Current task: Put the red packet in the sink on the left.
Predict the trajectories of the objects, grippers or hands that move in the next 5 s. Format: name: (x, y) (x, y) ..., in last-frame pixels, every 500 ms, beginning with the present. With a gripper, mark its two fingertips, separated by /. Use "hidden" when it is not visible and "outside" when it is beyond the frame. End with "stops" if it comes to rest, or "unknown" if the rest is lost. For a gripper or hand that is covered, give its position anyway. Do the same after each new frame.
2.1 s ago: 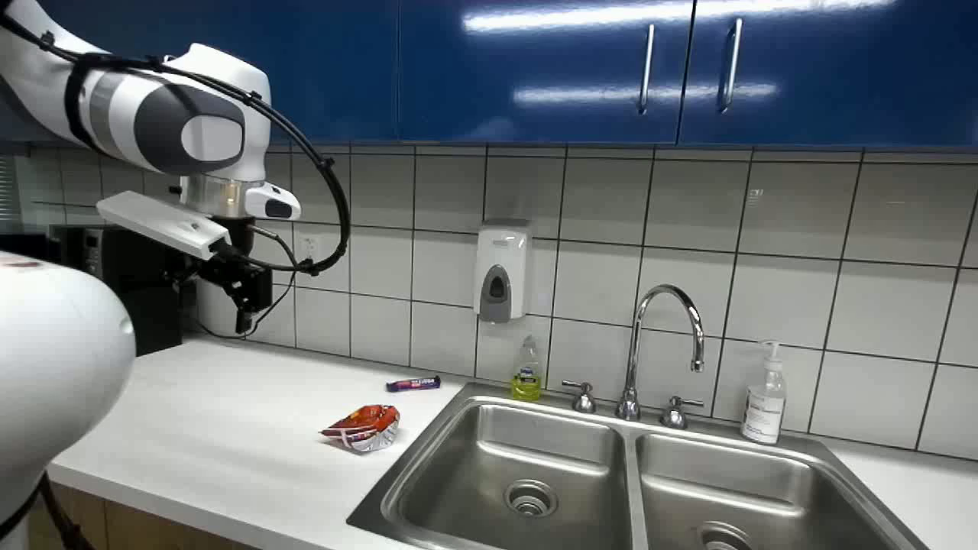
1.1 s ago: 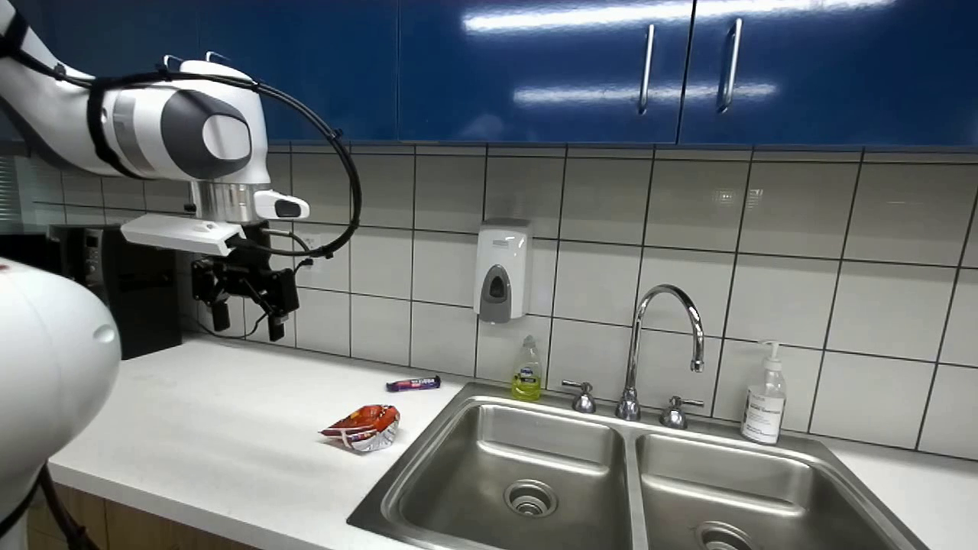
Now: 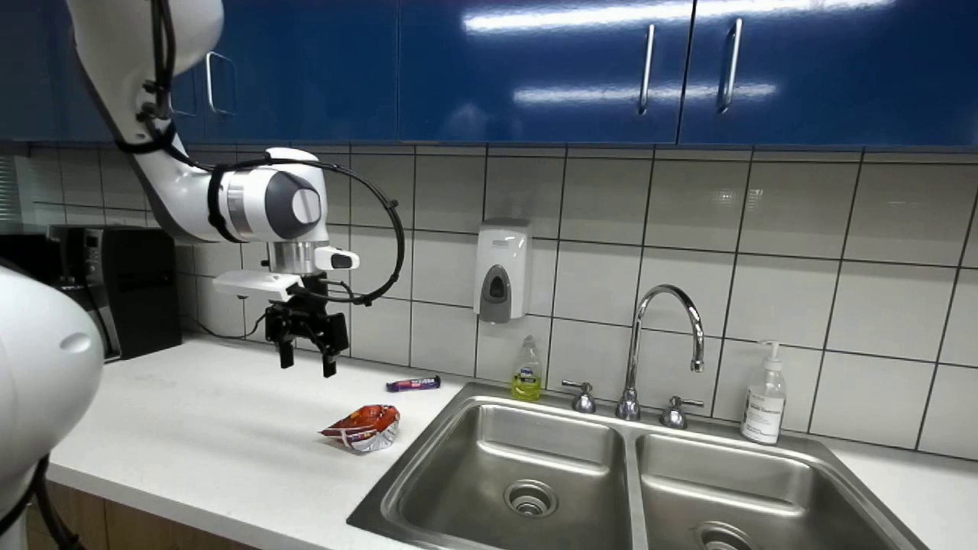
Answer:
red snack packet: (364, 428) (364, 428) (364, 428) (364, 428) (364, 428) (365, 428) (366, 427) (370, 423) (372, 415) (374, 396) (404, 395)
gripper: (329, 374)/(287, 367) (357, 393)/(319, 385) (376, 407)/(341, 398) (386, 410)/(352, 401) (385, 416)/(351, 408) (385, 419)/(355, 412) (377, 422)/(366, 420) (375, 417)/(374, 417) (376, 409)/(376, 409) (377, 386)/(377, 386) (404, 386)/(404, 385)

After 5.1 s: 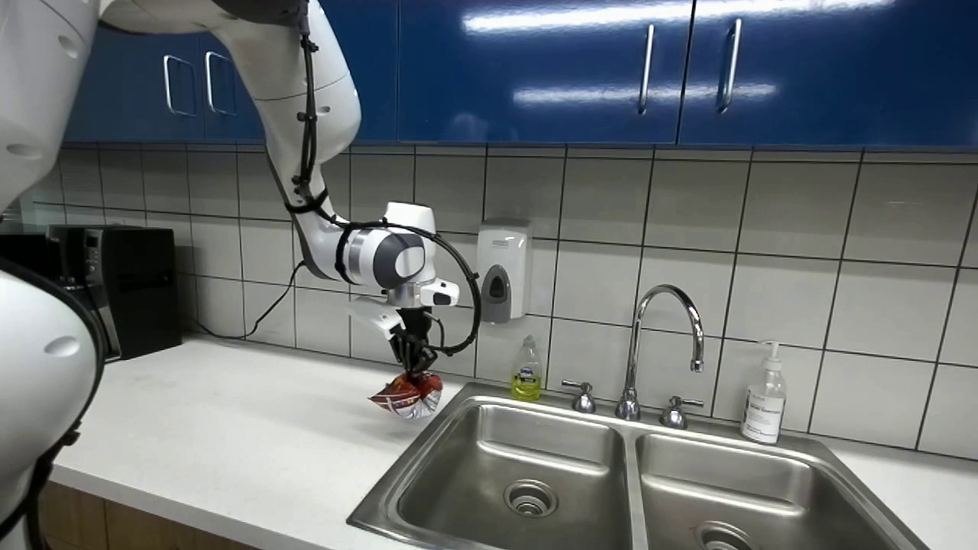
red snack packet: (408, 396) (457, 409) (478, 438) (485, 474) (491, 510) (493, 525) (495, 538) stops
gripper: (411, 386)/(411, 386) (462, 397)/(462, 397) (498, 417)/(497, 416) (499, 454)/(498, 454) (495, 494)/(495, 494) (495, 517)/(495, 517) (501, 529)/(490, 518) (516, 524)/(486, 496) (522, 493)/(485, 470) (497, 459)/(457, 444) (450, 442)/(406, 427)

